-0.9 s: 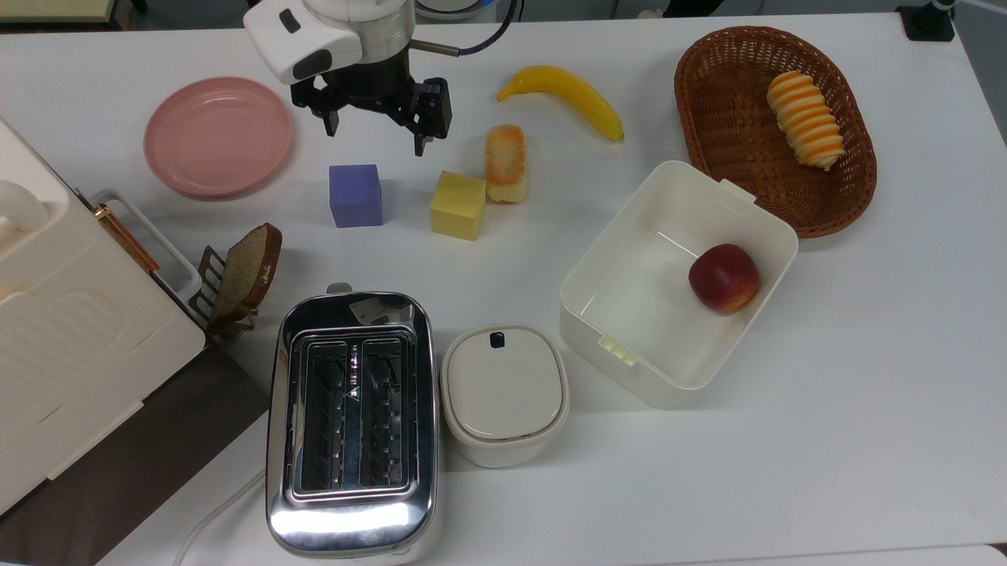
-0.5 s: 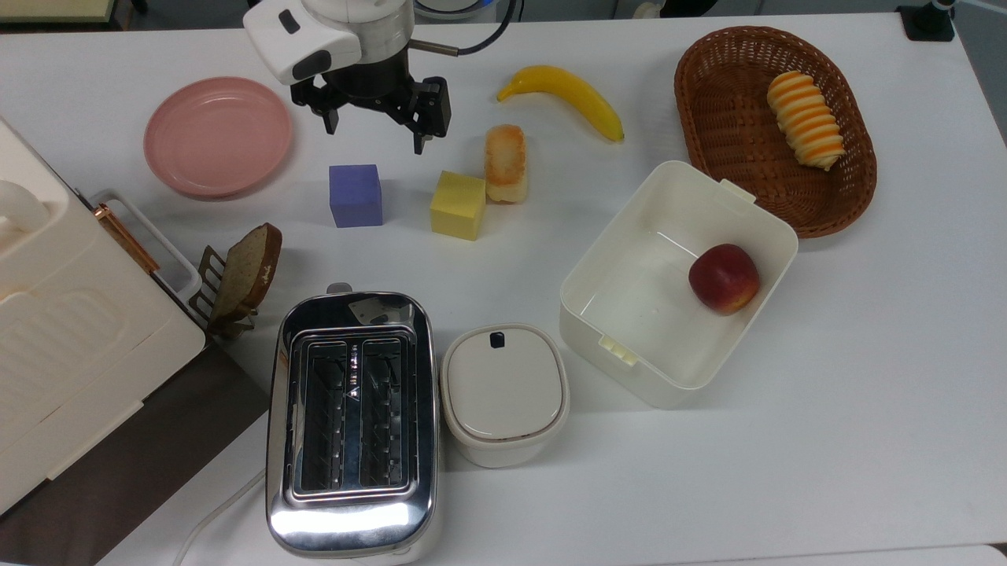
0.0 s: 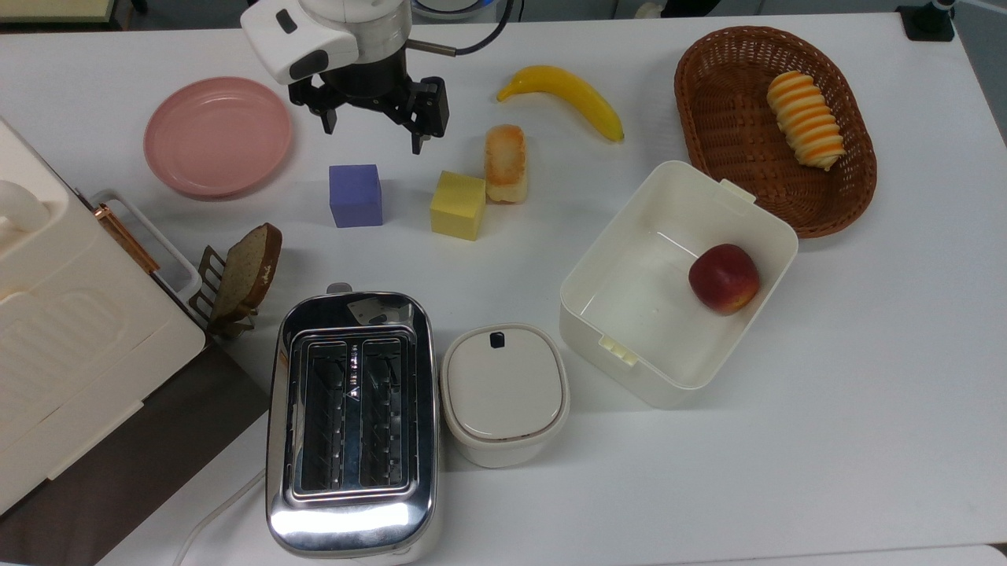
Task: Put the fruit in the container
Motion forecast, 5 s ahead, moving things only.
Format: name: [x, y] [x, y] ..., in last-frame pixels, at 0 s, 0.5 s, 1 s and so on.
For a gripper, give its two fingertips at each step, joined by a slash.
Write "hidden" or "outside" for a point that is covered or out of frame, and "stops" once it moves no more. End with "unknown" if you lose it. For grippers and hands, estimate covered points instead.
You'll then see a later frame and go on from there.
yellow banana: [571, 93] [571, 93] [571, 93] [571, 93] [571, 93] [571, 93] [571, 93] [571, 93] [571, 93] [572, 90] [575, 67]
gripper: [335, 127]/[414, 146] [335, 127]/[414, 146] [343, 129]/[421, 147] [365, 133]/[440, 148] [384, 134]/[456, 147] [398, 122]/[468, 126] [472, 87]/[535, 61] [547, 73]/[593, 35] [560, 84]/[599, 47] [560, 100]/[586, 77] [571, 87]/[586, 75]

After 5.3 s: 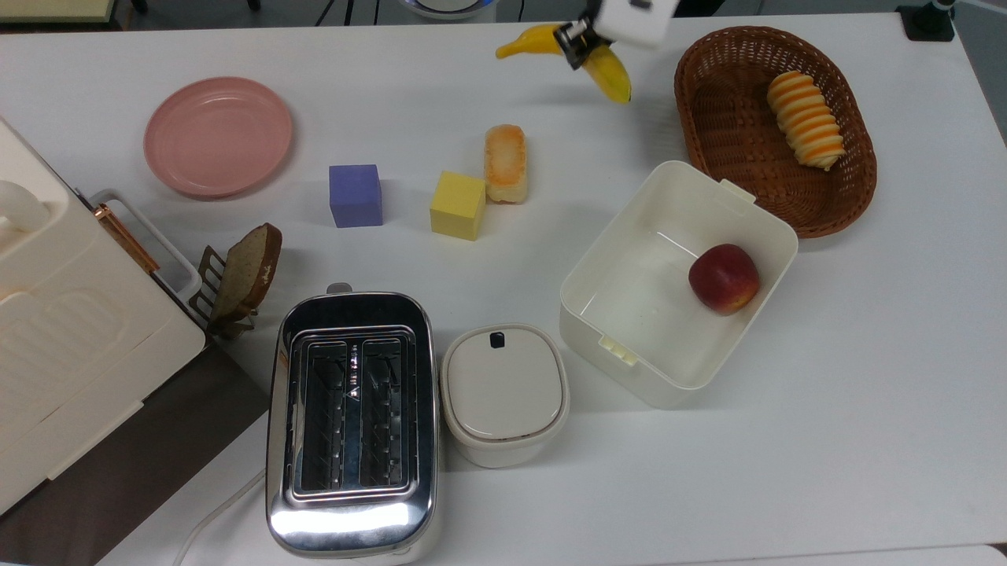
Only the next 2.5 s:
yellow banana: [576, 50] [627, 138] [651, 184] [640, 279] stops
gripper: [575, 62]/[596, 52] [622, 138]/[650, 142] [646, 182]/[685, 201] [648, 177]/[719, 212] [583, 126]/[660, 150] [421, 88]/[504, 101]

